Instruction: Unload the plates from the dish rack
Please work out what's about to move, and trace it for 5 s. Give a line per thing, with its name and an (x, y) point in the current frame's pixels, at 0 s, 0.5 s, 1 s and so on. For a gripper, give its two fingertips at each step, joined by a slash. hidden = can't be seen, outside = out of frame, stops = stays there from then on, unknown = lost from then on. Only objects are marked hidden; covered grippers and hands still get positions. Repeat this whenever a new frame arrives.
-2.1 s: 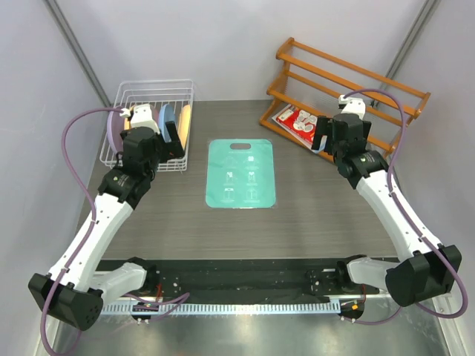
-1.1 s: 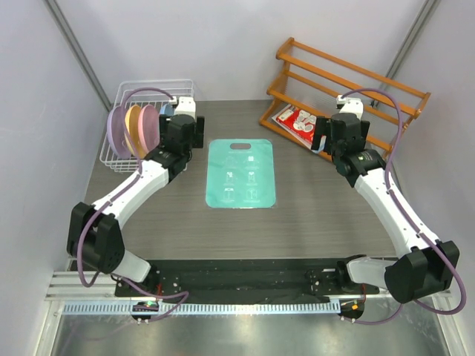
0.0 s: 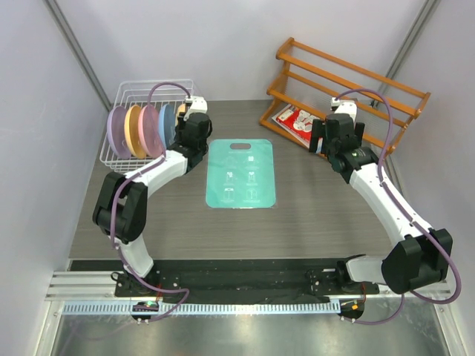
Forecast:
yellow plate: (182, 129) (180, 130) (179, 124) (196, 115) (232, 134) (257, 163) (262, 165) (280, 171) (303, 184) (307, 196) (308, 196)
robot's left gripper: (177, 128)/(181, 128) (174, 128)/(175, 129) (176, 121)/(176, 121) (184, 116)/(184, 116) (209, 136)/(209, 136) (231, 159)/(231, 159) (236, 159)/(236, 159) (206, 153)/(234, 154) (157, 142)/(185, 137) (154, 142)/(181, 137) (144, 141)/(170, 134)
robot's right gripper: (318, 142)/(346, 145) (317, 143)/(346, 145) (317, 143)/(345, 145) (316, 143)/(345, 145) (311, 152)/(338, 155) (293, 163)/(315, 165) (287, 170)/(291, 171) (315, 176)/(315, 176) (329, 195)/(329, 195) (322, 199)/(341, 211) (334, 179)/(356, 192)

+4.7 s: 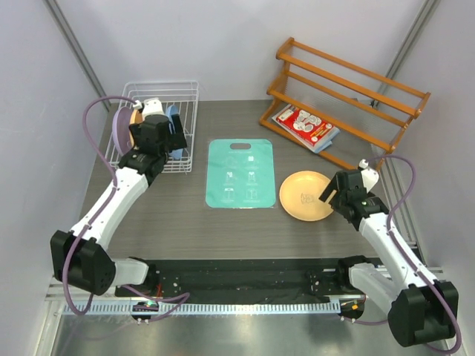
blue plate: (174, 131) (174, 131) (174, 131) (174, 130) (171, 126) (192, 125) (229, 143) (250, 160) (266, 162) (293, 174) (310, 189)
robot's left gripper: (149, 141)/(177, 135) (149, 135)/(172, 130) (161, 128)/(170, 127) (162, 132)/(163, 132) (162, 125)/(162, 125) (156, 121)/(156, 121) (210, 146)/(211, 145) (225, 158)/(226, 158) (221, 161)/(238, 160) (181, 147)/(210, 146) (159, 142)/(187, 140)
robot's right gripper: (327, 196)/(348, 209) (332, 179)/(354, 192) (329, 180)/(351, 191) (328, 179)/(350, 191) (326, 179)/(348, 190) (319, 178)/(341, 188) (291, 170)/(311, 174) (277, 164)/(295, 168) (286, 166)/(286, 166) (326, 184)/(326, 184) (337, 203)/(337, 203)

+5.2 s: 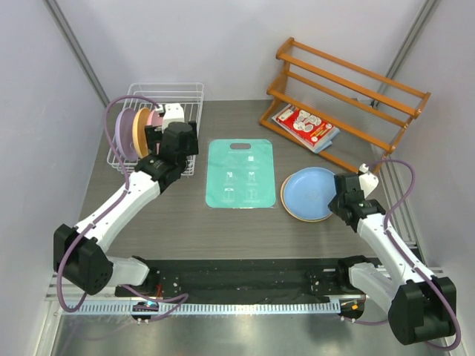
pink plate: (159, 134) (159, 134) (159, 134) (158, 134) (154, 131) (148, 126) (157, 122) (235, 136) (259, 157) (267, 159) (286, 167)
robot's left gripper: (157, 142)/(186, 139) (152, 143)/(179, 139) (146, 137)/(170, 133) (145, 135)/(158, 133) (146, 134)/(147, 134) (138, 128)/(139, 128) (144, 122)/(145, 122) (210, 140)/(211, 140) (233, 157)/(233, 157) (236, 159)/(236, 159) (204, 152)/(231, 152)
robot's right gripper: (335, 205)/(337, 207) (330, 185)/(352, 199) (330, 176)/(353, 190) (324, 180)/(347, 192) (321, 182)/(344, 192) (321, 180)/(343, 191) (318, 179)/(340, 189) (289, 165)/(310, 170) (281, 162)/(300, 165) (288, 165)/(288, 165) (316, 175)/(316, 175)

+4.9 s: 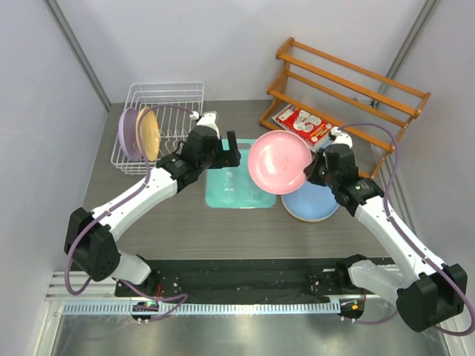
pink plate: (280, 162) (308, 181) (310, 187) (310, 193) stops
yellow plate: (148, 133) (148, 133) (148, 133) (148, 133) (148, 133) hidden (144, 133) (140, 136) (136, 142) (136, 143) (143, 139)
purple plate: (130, 134) (130, 134) (130, 134) (130, 134) (130, 134) (130, 134) (130, 134) (129, 137) (126, 143) (126, 145) (129, 146)
white wire dish rack: (159, 128) (159, 128) (159, 128) (159, 128) (159, 128) (159, 128) (159, 128) (158, 131) (157, 137) stops
robot's left gripper: (214, 156)/(239, 155) (167, 140)/(196, 137) (153, 140)/(182, 135) (139, 139)/(166, 133) (134, 139)/(158, 134) (135, 135)/(146, 132) (135, 135)/(136, 135) (131, 135)/(131, 135) (127, 137)/(127, 137) (128, 140)/(128, 140) (136, 139)/(136, 139)
robot's right gripper: (308, 170)/(308, 170) (332, 194)/(332, 194) (331, 199)/(334, 200) (329, 185)/(349, 196) (330, 179)/(351, 189) (328, 178)/(349, 188) (325, 179)/(346, 189) (324, 179)/(345, 189) stops

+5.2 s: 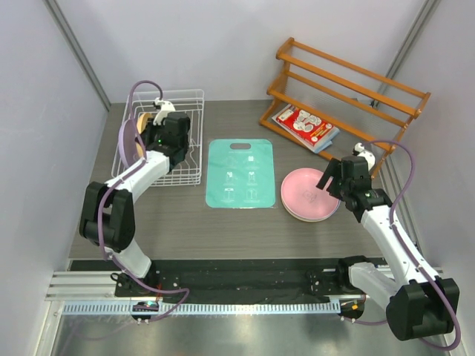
yellow plate: (145, 138) (143, 136) (142, 134) (151, 126) (209, 133) (253, 156) (273, 161) (305, 168) (309, 181) (309, 189) (310, 192)
robot's left gripper: (137, 138)/(138, 138) (136, 140)/(136, 140) (133, 137)/(133, 137) (132, 129)/(132, 129) (183, 129)/(183, 129) (227, 156)/(227, 156) (233, 160)/(234, 160) (196, 148)/(223, 148) (147, 140)/(176, 135) (132, 141)/(160, 134) (118, 142)/(146, 133)
robot's right gripper: (321, 181)/(341, 191) (319, 182)/(340, 191) (319, 183)/(339, 192) (318, 183)/(338, 192) (302, 173)/(321, 179) (277, 170)/(297, 173) (292, 168)/(292, 168) (331, 180)/(331, 180) (333, 196)/(335, 197) (326, 196)/(338, 201) (331, 186)/(347, 194)

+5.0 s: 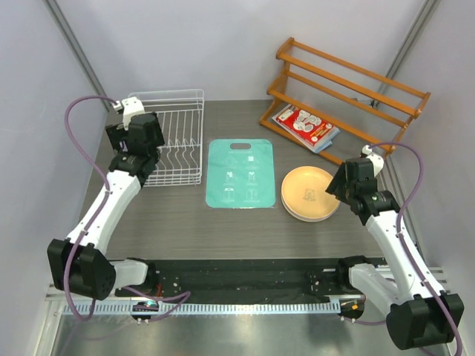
purple plate: (131, 146) (131, 146) hidden (128, 141) (130, 137) (134, 132) (148, 126) (224, 136) (263, 163) (273, 166) (300, 174)
robot's left gripper: (120, 142)/(147, 133) (114, 142)/(136, 135) (119, 141)/(119, 141) (116, 140)/(117, 140) (121, 136)/(121, 136) (123, 134)/(123, 134) (124, 126)/(124, 125) (202, 137)/(202, 137) (237, 160)/(238, 160) (237, 162)/(246, 163) (208, 153)/(235, 153)
robot's right gripper: (332, 187)/(347, 195) (324, 184)/(339, 192) (320, 183)/(335, 190) (319, 184)/(334, 190) (318, 183)/(333, 190) (317, 184)/(332, 191) (317, 181)/(333, 188) (297, 177)/(316, 182) (285, 174)/(305, 178) (297, 173)/(297, 173) (331, 183)/(331, 183)

